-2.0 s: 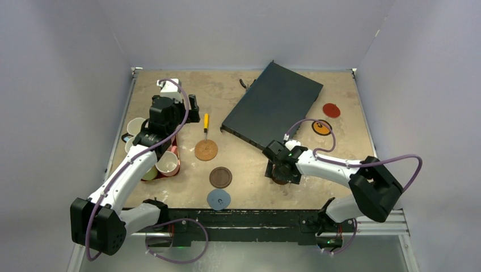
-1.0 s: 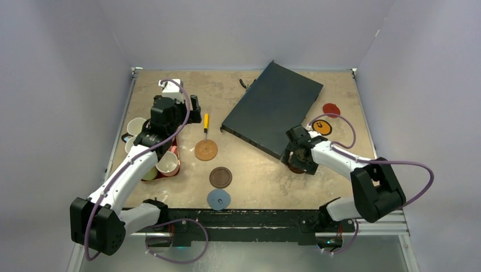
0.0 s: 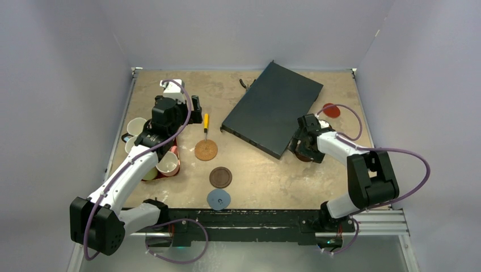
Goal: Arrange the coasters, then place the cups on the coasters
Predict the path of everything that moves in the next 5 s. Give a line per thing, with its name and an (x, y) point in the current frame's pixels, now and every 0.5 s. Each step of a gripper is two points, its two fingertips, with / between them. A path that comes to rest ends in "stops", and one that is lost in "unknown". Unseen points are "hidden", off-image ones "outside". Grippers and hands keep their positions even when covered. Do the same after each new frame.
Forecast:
dark brown wooden coaster: (220, 177) (220, 177) (220, 177) (220, 177) (220, 177) (220, 177) (220, 177) (222, 178) (232, 180) (262, 180) (270, 180)
robot's right gripper: (294, 150)/(312, 159) (296, 148)/(314, 156) (297, 146)/(315, 155) (299, 142)/(318, 150) (281, 131)/(302, 133) (223, 168)/(243, 160) (216, 178)/(235, 170) (222, 176)/(241, 171) (240, 176)/(260, 173) (270, 178)/(291, 178) (252, 179)/(274, 180)

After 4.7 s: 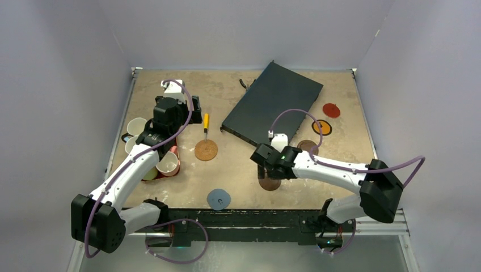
dark brown wooden coaster: (270, 180) (270, 180) (270, 180) (270, 180) (273, 180) (281, 176) (288, 173) (290, 172) (293, 170) (297, 168) (299, 164)
robot's right gripper: (263, 173)/(285, 173) (254, 183)/(276, 184) (260, 183)/(281, 186) (257, 183)/(278, 185) (258, 181)/(279, 183) (271, 176)/(292, 181) (278, 170)/(298, 176) (279, 169)/(299, 176) (281, 167)/(301, 175) (286, 165)/(305, 174) (288, 159)/(307, 168)

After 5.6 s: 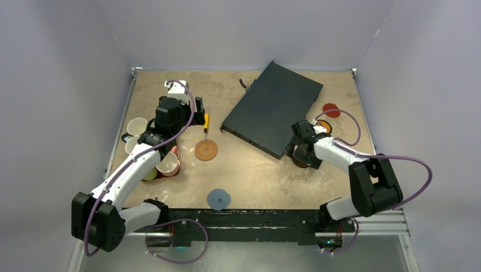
tan woven coaster: (206, 150) (206, 150) (206, 150) (206, 150) (206, 150) (206, 150) (206, 150) (206, 150) (207, 152) (235, 166) (266, 180)
robot's left gripper: (182, 109)/(204, 110) (182, 109)/(204, 110) (181, 109)/(203, 110) (181, 109)/(203, 110) (181, 109)/(203, 110) (179, 109)/(202, 110) (167, 105)/(190, 103) stops
robot's right gripper: (291, 155)/(310, 164) (293, 151)/(311, 160) (296, 149)/(314, 158) (296, 148)/(314, 158) (298, 148)/(317, 157) (279, 138)/(299, 142) (219, 152)/(236, 146) (194, 153)/(207, 146) (195, 156)/(207, 149) (224, 170)/(236, 165) (256, 185)/(272, 182)

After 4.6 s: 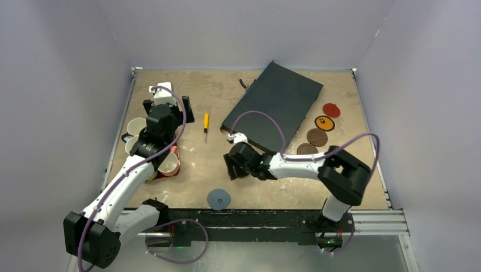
tan woven coaster: (240, 168) (267, 180) (273, 183) (277, 182) (282, 178) (288, 174) (291, 172) stops
robot's right gripper: (228, 173)/(241, 167) (258, 185)/(275, 182) (252, 181)/(271, 178) (260, 186)/(278, 185) (271, 177)/(288, 177) (275, 171)/(292, 173) (279, 167)/(296, 170) (280, 165)/(297, 168) (280, 163)/(298, 165) (278, 162)/(298, 166) (280, 169)/(301, 176)

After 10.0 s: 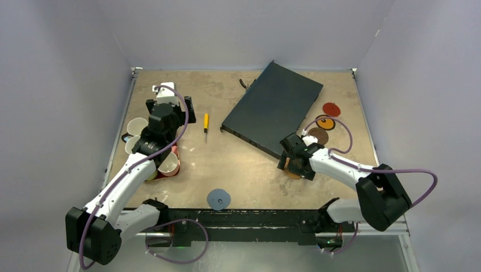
blue round coaster: (219, 199) (219, 199) (219, 199) hidden (219, 199) (219, 199) (219, 199) (222, 199) (245, 197) (265, 192) (265, 192)
robot's right gripper: (283, 167)/(303, 175) (280, 157)/(300, 164) (227, 176)/(247, 169) (199, 208)/(216, 192) (202, 207)/(218, 190) (204, 206)/(219, 190) (205, 203)/(221, 187) (208, 201)/(224, 186) (236, 197)/(254, 187) (252, 193)/(271, 186) (252, 194)/(273, 187)

